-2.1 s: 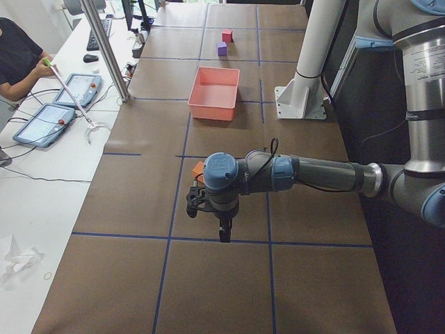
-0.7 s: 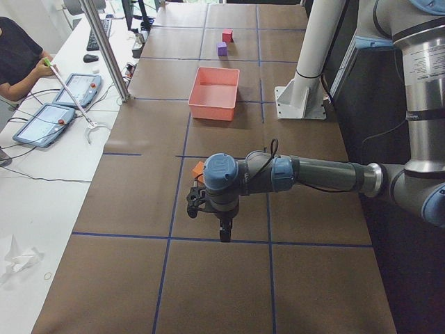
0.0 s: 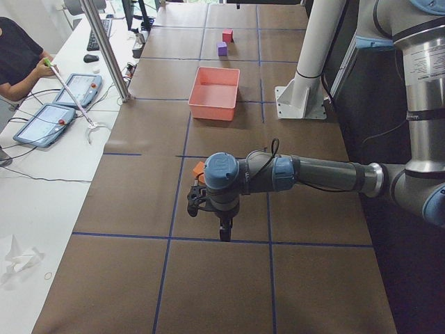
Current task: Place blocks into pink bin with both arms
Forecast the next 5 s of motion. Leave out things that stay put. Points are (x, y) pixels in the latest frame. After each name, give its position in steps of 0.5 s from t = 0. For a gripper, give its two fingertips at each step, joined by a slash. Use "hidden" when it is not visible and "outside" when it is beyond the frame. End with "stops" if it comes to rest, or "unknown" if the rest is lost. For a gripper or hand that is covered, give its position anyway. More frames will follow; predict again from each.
red block: (227, 35) (227, 35) (227, 35) (227, 35) (227, 35) (227, 35) (226, 35) (224, 36) (222, 40) (224, 55) (226, 69)
robot's right gripper: (240, 10)/(239, 5) (233, 21)/(233, 16) (230, 28)/(231, 23) (228, 35)/(230, 29) (228, 37)/(229, 30) (228, 37)/(230, 30) (228, 37)/(229, 33) (226, 34)/(226, 31) (224, 40)/(223, 36) (226, 54)/(227, 51) (226, 70)/(228, 66)

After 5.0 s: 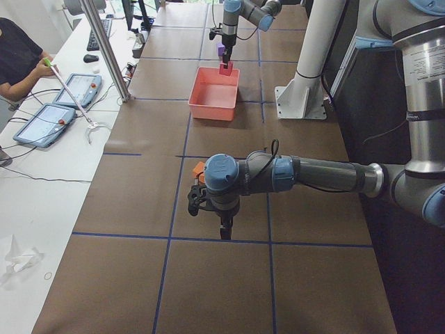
red block: (226, 69) (226, 79) (227, 87) (227, 88) (227, 90) (227, 90) (227, 90) (227, 90) (227, 90) hidden hidden
yellow block: hidden hidden hidden hidden (229, 173) (229, 173) (229, 173) (229, 172) (229, 167) (226, 121) (225, 107)
robot's left gripper: (228, 234)/(230, 208) (228, 234)/(230, 208) (226, 230)/(229, 205) (222, 211)/(225, 188) (220, 190)/(221, 170) (224, 175)/(223, 158) (228, 175)/(227, 159) (230, 179)/(229, 164) (231, 173)/(231, 162) (228, 127)/(228, 118) (227, 96)/(227, 87)
robot's right gripper: (227, 69)/(228, 65) (226, 83)/(228, 78) (227, 89)/(229, 83) (225, 81)/(228, 73) (228, 54)/(230, 47) (231, 40)/(232, 33) (232, 37)/(233, 30) (231, 38)/(232, 31) (230, 40)/(231, 32) (226, 40)/(225, 31) (221, 40)/(219, 32)

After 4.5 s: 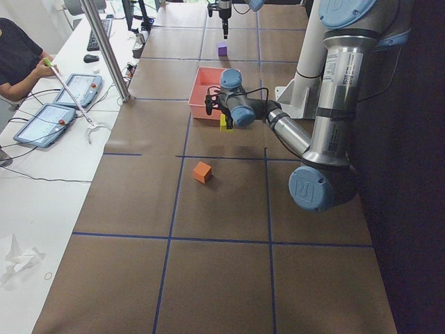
purple block: (222, 49) (222, 49) (222, 49) (222, 49) (222, 50) (222, 50) (221, 51) (220, 51) (219, 52) (216, 65) (213, 82)
yellow block: (226, 122) (225, 108) (224, 93) (226, 97) (228, 102) (228, 102) (228, 102) (228, 102) hidden hidden (228, 102)
robot's left gripper: (229, 130)/(228, 121) (227, 96)/(227, 88) (226, 97)/(226, 90) (230, 105)/(230, 98) (231, 107)/(230, 96) (231, 104)/(231, 92) (226, 94)/(226, 80) (217, 109)/(222, 96) (198, 133)/(208, 122) (182, 152)/(194, 141) (178, 156)/(190, 143)
robot's right gripper: (227, 40)/(226, 31) (221, 40)/(219, 31) (218, 44)/(217, 36) (219, 47)/(217, 39) (223, 51)/(220, 43) (224, 52)/(221, 44) (224, 53)/(222, 45) (224, 50)/(222, 45) (220, 52)/(220, 48) (218, 69)/(219, 64) (214, 83)/(216, 79)

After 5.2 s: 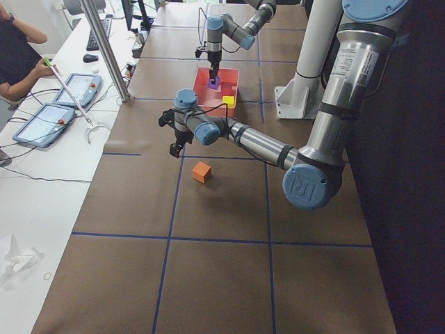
purple block: (213, 83) (212, 86) (210, 88) stops
orange block: (202, 172) (202, 172) (202, 172) (202, 169) (203, 160) (204, 151) (206, 138) (211, 111) (216, 86) (217, 93) (218, 100)
robot's left gripper: (178, 157)/(190, 144) (181, 163)/(193, 150) (188, 172)/(199, 158) (191, 176)/(202, 161) (197, 177)/(207, 162) (203, 175)/(211, 165) (204, 140)/(209, 131) (214, 98)/(217, 89) (215, 93)/(217, 85) (215, 103)/(217, 96) (218, 105)/(220, 98)
robot's right gripper: (214, 85)/(216, 81) (213, 84)/(216, 77) (214, 72)/(217, 66) (215, 65)/(218, 60) (214, 62)/(218, 57) (217, 54)/(221, 50) (222, 48)/(225, 43) (226, 39)/(227, 34) stops

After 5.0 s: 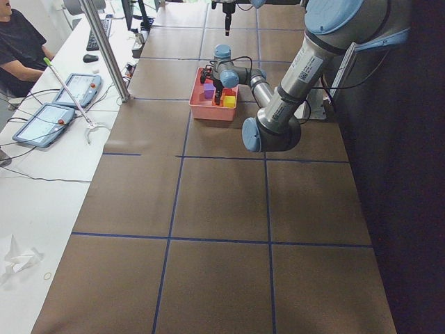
robot's left gripper: (218, 105)/(220, 98) (214, 98)/(217, 86) (217, 92)/(221, 78) (214, 120)/(221, 104) (205, 166)/(216, 149) (207, 214)/(216, 192) (226, 231)/(229, 205) (232, 234)/(235, 209) (229, 231)/(232, 206) (230, 232)/(233, 206) (234, 233)/(236, 208)
robot's right gripper: (228, 37)/(229, 31) (229, 35)/(230, 30) (232, 23)/(234, 17) (240, 8)/(240, 3) (242, 2)/outside (243, 1)/outside (243, 3)/outside stops

